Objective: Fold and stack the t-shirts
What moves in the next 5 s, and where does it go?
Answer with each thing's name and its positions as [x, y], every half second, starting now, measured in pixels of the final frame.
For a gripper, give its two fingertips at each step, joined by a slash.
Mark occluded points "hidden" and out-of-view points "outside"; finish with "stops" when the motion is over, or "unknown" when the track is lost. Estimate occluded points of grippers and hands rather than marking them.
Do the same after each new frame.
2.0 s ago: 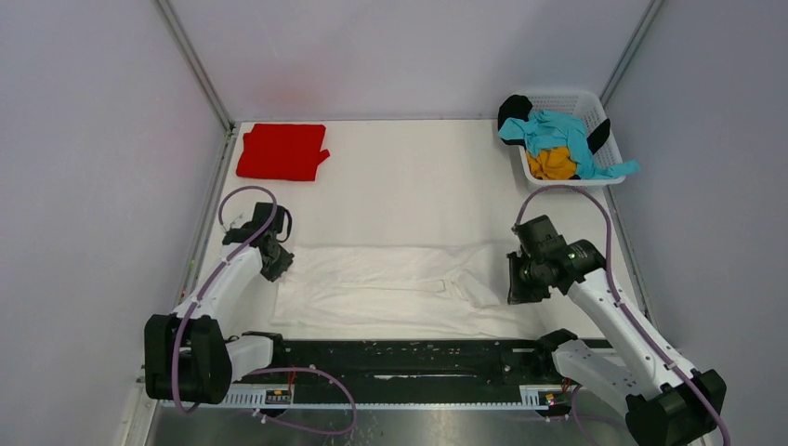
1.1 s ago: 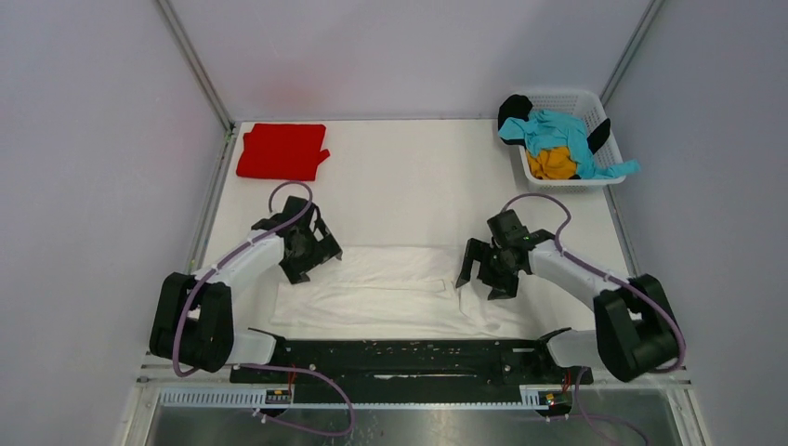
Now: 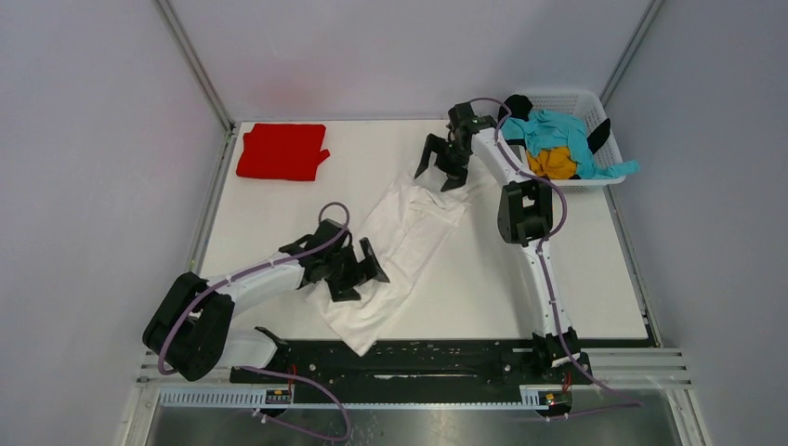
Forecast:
white t-shirt: [394, 254] [399, 258] [405, 260] [411, 251] [434, 222] [438, 217] [438, 216] [434, 239] [433, 239] [434, 221] [435, 210]
robot's left gripper: [360, 296]/[388, 281] [367, 324]/[397, 320] [342, 273]/[374, 263] [322, 284]/[352, 269] [344, 291]/[373, 280] [378, 304]/[389, 302] [387, 309]/[387, 309] [387, 331]/[388, 331] [389, 325]/[389, 325] [396, 244]/[397, 244] [399, 212]/[399, 212]
robot's right gripper: [416, 177]/[441, 190] [429, 168]/[455, 178] [400, 247]/[432, 243] [401, 254]/[432, 252] [437, 207]/[467, 208] [449, 256]/[481, 259] [446, 312]/[469, 316] [463, 338]/[463, 338] [464, 338]/[464, 338] [462, 266]/[462, 266] [463, 230]/[463, 230]

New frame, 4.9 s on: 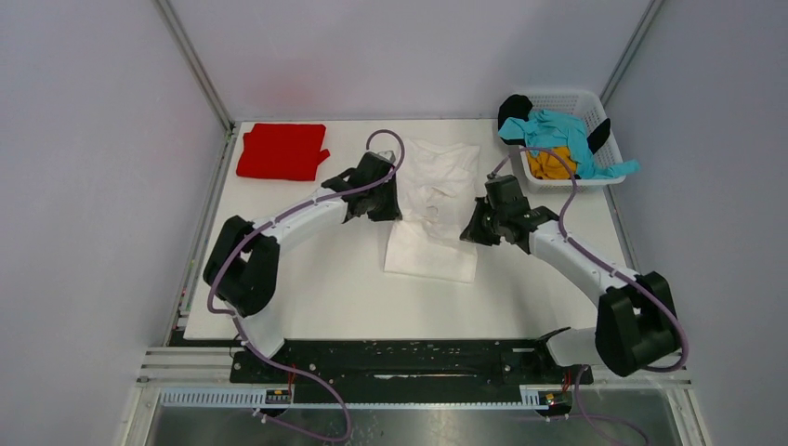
white t-shirt: [435, 211] [435, 207] [435, 207] [435, 204] [435, 203] [435, 202] [435, 202] [431, 211] [428, 247] stops
robot's left gripper: [399, 217]/[400, 217] [397, 208]/[400, 208] [380, 214]/[405, 212] [373, 267]/[393, 263] [390, 266]/[398, 264] [399, 260]/[400, 260] [397, 262]/[398, 261] [394, 263]/[395, 263] [375, 295]/[376, 295] [371, 263]/[372, 263] [378, 223]/[379, 223]
robot's right gripper: [463, 236]/[463, 236] [462, 219]/[463, 219] [451, 213]/[478, 224] [460, 262]/[481, 273] [461, 268]/[473, 274] [464, 267]/[471, 270] [468, 268]/[478, 273] [466, 264]/[466, 264] [457, 315]/[457, 315] [457, 311]/[457, 311] [466, 270]/[466, 270]

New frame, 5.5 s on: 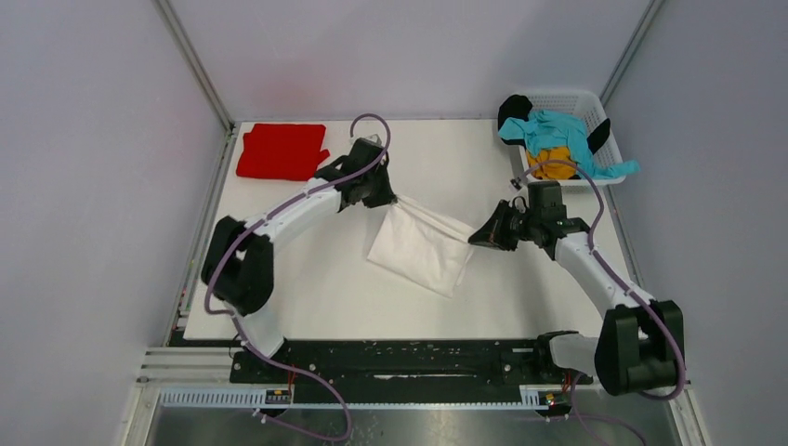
white t-shirt: [424, 244] [432, 240] [431, 242] [431, 241] [427, 266] [426, 271] [425, 271] [412, 255] [353, 185] [323, 161] [298, 142]
robot's left gripper: [393, 199]/[394, 199] [384, 185]/[414, 175] [410, 203]/[439, 198] [405, 201]/[433, 193] [383, 238]/[411, 229] [365, 246]/[395, 237] [380, 255]/[406, 250] [381, 233]/[382, 233] [335, 161]/[336, 161] [298, 121]/[299, 121] [284, 109]/[285, 109]
robot's right gripper: [471, 240]/[471, 240] [466, 206]/[485, 224] [464, 211]/[481, 228] [458, 209]/[472, 230] [446, 228]/[466, 244] [461, 219]/[486, 229] [479, 246]/[508, 256] [489, 251]/[521, 260] [498, 251]/[531, 260] [502, 250]/[536, 260] [504, 250]/[538, 260]

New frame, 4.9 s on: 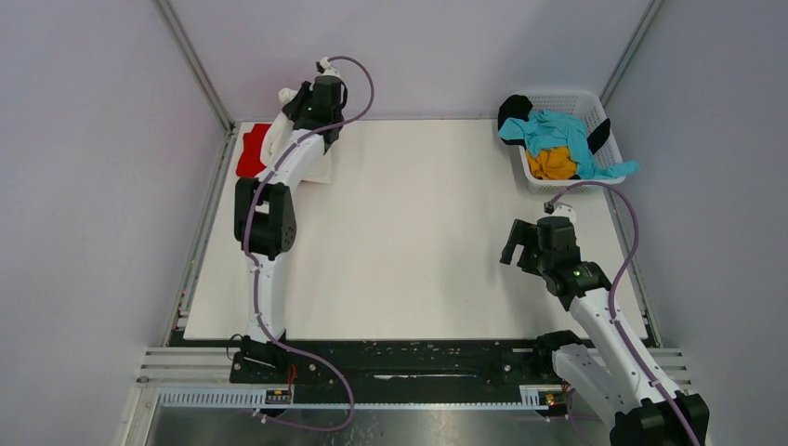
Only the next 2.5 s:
white t-shirt: [298, 142] [287, 138] [282, 135] [279, 133] [276, 140] [276, 142]
robot's left gripper: [284, 109]/[285, 110] [270, 104]/[271, 104] [262, 100]/[263, 100] [262, 103]/[265, 103] [234, 100]/[265, 101] [263, 122]/[295, 115]

